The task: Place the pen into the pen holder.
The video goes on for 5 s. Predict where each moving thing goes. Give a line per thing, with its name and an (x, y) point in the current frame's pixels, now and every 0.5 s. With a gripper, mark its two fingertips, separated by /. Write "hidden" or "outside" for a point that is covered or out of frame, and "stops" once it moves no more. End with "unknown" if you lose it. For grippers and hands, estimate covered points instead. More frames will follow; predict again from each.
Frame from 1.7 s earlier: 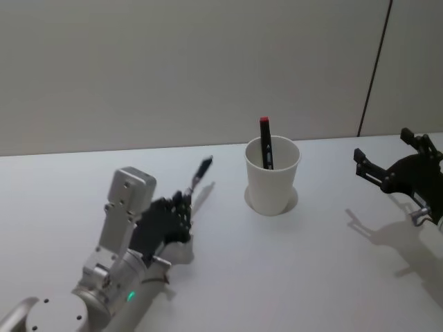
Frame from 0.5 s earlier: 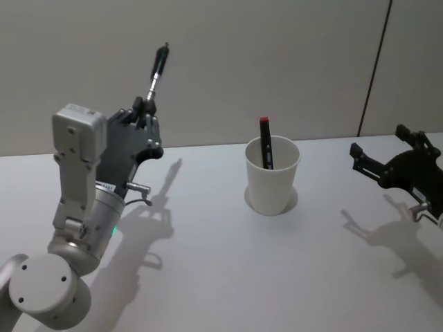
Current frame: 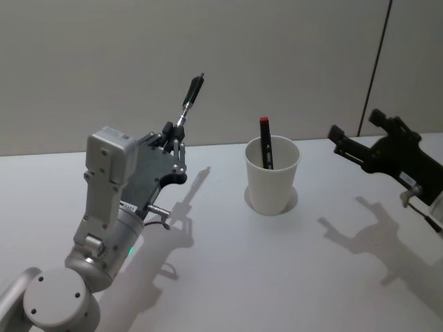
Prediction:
black ballpoint pen: (184, 115) (191, 105) (195, 92) (196, 78) (195, 77) stops
robot's left gripper: (173, 129)/(180, 132) (181, 132)/(188, 135) (182, 102)/(189, 106) (182, 95)/(189, 98) (182, 93)/(189, 97) stops
robot's right gripper: (331, 130)/(371, 113) (307, 117)/(340, 102) (296, 124)/(325, 117) (277, 115)/(297, 118) (263, 105)/(276, 113) (245, 104)/(262, 109) (228, 90)/(246, 95) (220, 74)/(234, 84) (209, 62)/(222, 76) (196, 57)/(210, 73) (189, 53)/(202, 69)

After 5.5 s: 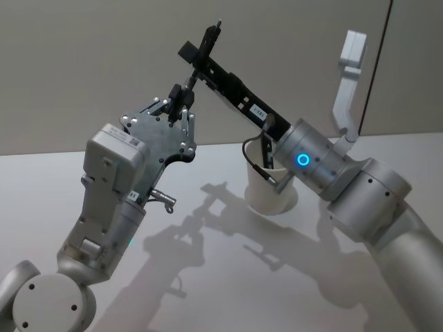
black ballpoint pen: (194, 75) (194, 75) (194, 76) (195, 77) (200, 73) (222, 53) (250, 40) (286, 46) (316, 72) (330, 100) (311, 107)
robot's left gripper: (180, 91)/(187, 95) (180, 91)/(187, 95) (180, 91)/(187, 95) (180, 91)/(187, 95) (173, 84)/(197, 96) (160, 78)/(210, 103) stops
robot's right gripper: (184, 48)/(198, 64) (184, 48)/(193, 59) (189, 53)/(191, 56) (189, 53)/(191, 56) (190, 54)/(192, 57) (209, 33)/(211, 36) (253, 4)/(256, 7) (286, 19)/(291, 20) (311, 54)/(318, 53) (322, 82)/(330, 81) (302, 94)/(311, 91)

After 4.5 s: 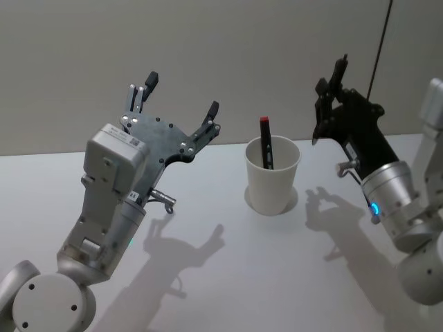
black ballpoint pen: (330, 100) (311, 107) (298, 109) (288, 111) (276, 135) (265, 164) stops
robot's left gripper: (157, 77)/(213, 105) (157, 77)/(213, 105) (157, 77)/(213, 105) (157, 77)/(213, 105) (157, 77)/(213, 105) (157, 77)/(213, 105) (157, 77)/(213, 105) (157, 77)/(213, 105) (157, 77)/(213, 105) (157, 77)/(213, 105) (173, 97)/(222, 122)
robot's right gripper: (322, 82)/(330, 81) (302, 94)/(311, 91) (289, 87)/(298, 84) (281, 95)/(289, 92) (267, 99)/(274, 96) (253, 102)/(273, 94) (242, 106)/(283, 90) (295, 95)/(345, 80) (357, 105)/(410, 94) (372, 109)/(426, 99) (350, 139)/(399, 125)

